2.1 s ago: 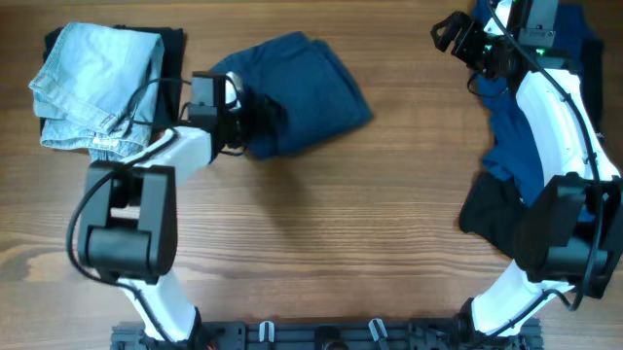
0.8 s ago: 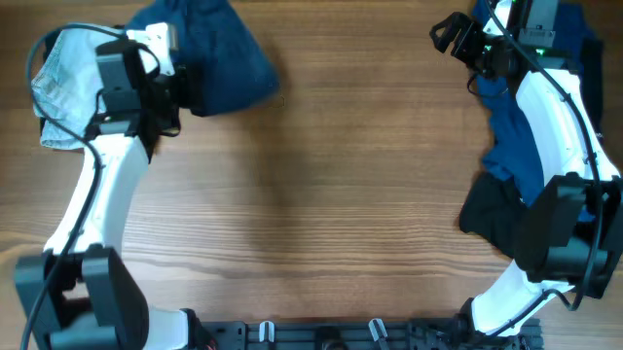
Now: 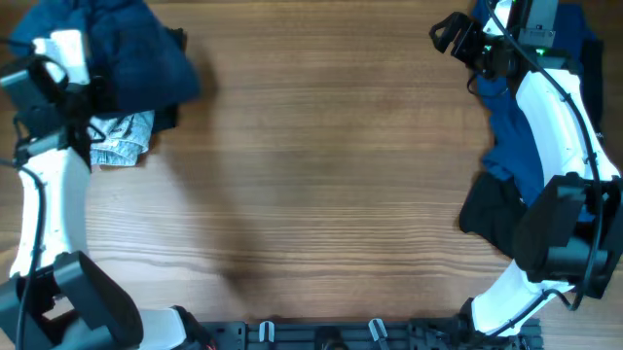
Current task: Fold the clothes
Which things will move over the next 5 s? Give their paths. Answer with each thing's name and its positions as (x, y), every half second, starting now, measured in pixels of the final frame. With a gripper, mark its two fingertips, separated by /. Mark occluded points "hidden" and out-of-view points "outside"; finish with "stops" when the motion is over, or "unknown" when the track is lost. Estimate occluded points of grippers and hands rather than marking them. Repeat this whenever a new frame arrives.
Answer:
folded dark blue garment: (107, 52) (68, 54) (78, 70) (84, 86) stops
robot's left gripper: (98, 69)/(99, 69) (39, 67)/(39, 67) (54, 87)/(61, 85) (6, 78)/(52, 58) (54, 50)/(100, 34) (40, 40)/(88, 21) (70, 73)/(110, 55) (69, 72)/(109, 54) (42, 35)/(97, 17) (151, 66)/(199, 59) (162, 67)/(209, 62)
robot's right gripper: (432, 32)/(466, 53) (429, 32)/(463, 53) (428, 32)/(462, 53) (428, 32)/(462, 53) (427, 33)/(461, 54) (424, 39)/(459, 58) (423, 47)/(458, 64) (423, 45)/(459, 59) (440, 29)/(486, 35) (471, 65)/(530, 65) (477, 78)/(538, 79)

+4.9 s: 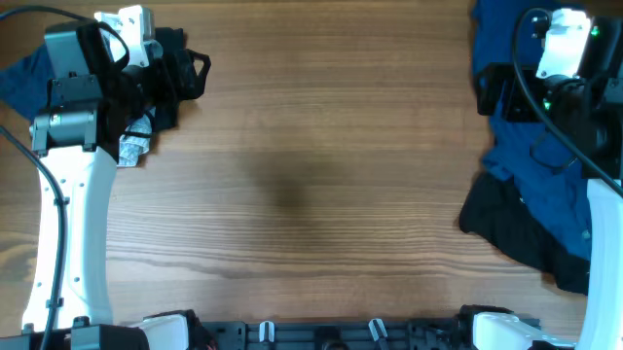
robot's left gripper: (162, 67)/(209, 62) (162, 67)/(209, 62) (162, 67)/(209, 62) (162, 67)/(209, 62) (162, 67)/(209, 63) (162, 67)/(209, 63) (162, 67)/(209, 63) (162, 68)/(209, 63) (155, 103)/(211, 106) (148, 144)/(208, 156) (168, 167)/(222, 180)
robot's right gripper: (476, 78)/(538, 79) (477, 78)/(538, 79) (476, 47)/(539, 42) (444, 138)/(504, 120) (421, 186)/(472, 170) (424, 187)/(477, 173) stops

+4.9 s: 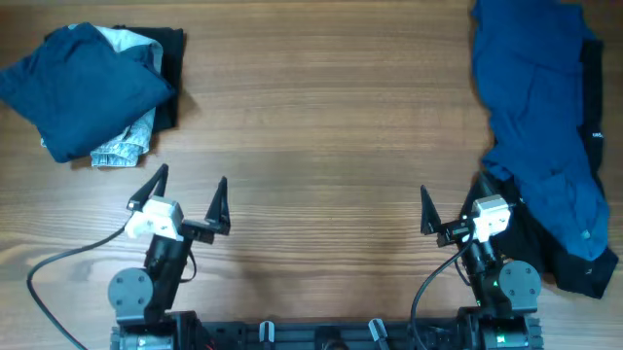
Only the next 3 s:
robot's left gripper: (168, 165)/(222, 178) (166, 176)/(220, 185) (167, 183)/(218, 188) stops

